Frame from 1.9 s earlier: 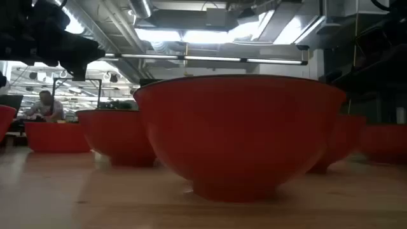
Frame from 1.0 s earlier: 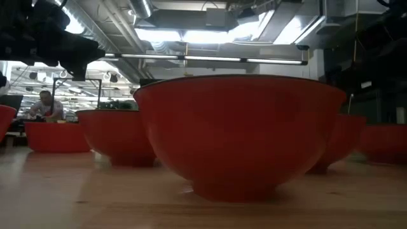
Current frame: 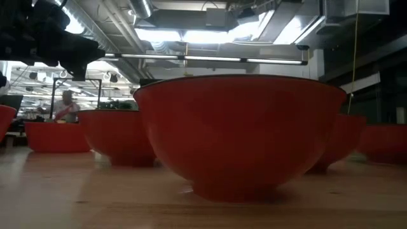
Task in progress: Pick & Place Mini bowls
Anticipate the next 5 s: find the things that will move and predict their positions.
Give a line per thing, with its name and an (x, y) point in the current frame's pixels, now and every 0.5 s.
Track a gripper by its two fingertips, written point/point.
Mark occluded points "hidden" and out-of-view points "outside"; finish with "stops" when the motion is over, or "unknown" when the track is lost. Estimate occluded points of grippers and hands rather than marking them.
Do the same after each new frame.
robot's right gripper: outside outside outside outside outside outside outside outside outside/(366, 86) (356, 140)/(316, 122) (338, 161)/(321, 153)

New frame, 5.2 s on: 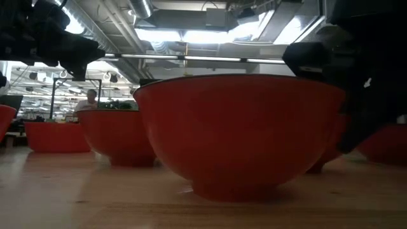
red mini bowl with dark rim: (311, 142) (265, 97) (239, 21) hidden hidden hidden (236, 50) (242, 71) (240, 71) stops
robot's right gripper: (322, 154)/(319, 153) (269, 105)/(267, 105) outside outside outside (208, 19)/(208, 19) (229, 51)/(229, 52) (236, 75)/(236, 75) (234, 74)/(234, 74) (233, 74)/(234, 74) (228, 72)/(228, 72)

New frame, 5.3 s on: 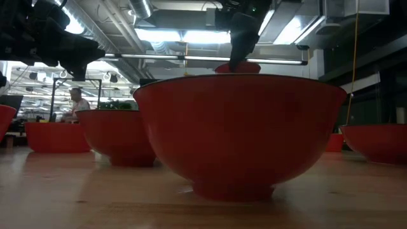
robot's right gripper: (227, 71)/(228, 72) (233, 66)/(233, 66) (230, 52)/(231, 52) (207, 7)/(206, 10) outside outside outside outside outside outside outside

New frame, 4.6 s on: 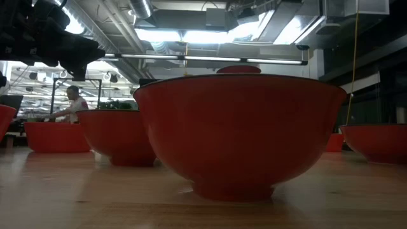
robot's right gripper: outside outside outside outside outside outside outside (243, 34)/(217, 44) (202, 110)/(197, 106) (208, 139)/(204, 131) (211, 145)/(210, 141)

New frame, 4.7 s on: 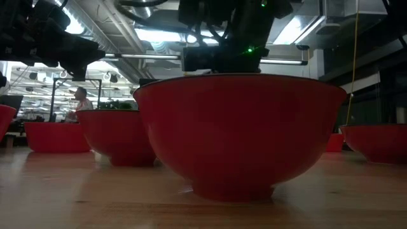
bright red flat-bottomed mini bowl: hidden hidden hidden hidden hidden (165, 10) (180, 34) (189, 58) (188, 66) (187, 74) (187, 78)
robot's right gripper: (213, 147)/(208, 138) (212, 146)/(211, 145) (209, 121)/(209, 121) (202, 55)/(201, 55) (170, 3)/(169, 3) (168, 6)/(168, 6) (182, 39)/(182, 38) (186, 58)/(186, 58) (185, 70)/(185, 70) (184, 71)/(185, 71) (182, 56)/(184, 57)

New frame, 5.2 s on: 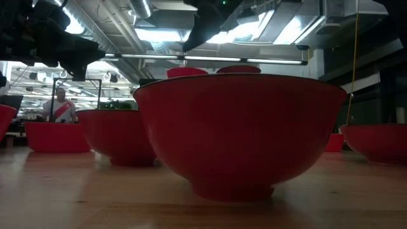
robot's right gripper: (182, 50)/(182, 51) (184, 39)/(183, 38) (187, 14)/(183, 17) outside/(182, 6) outside outside/(377, 3) outside outside outside outside outside

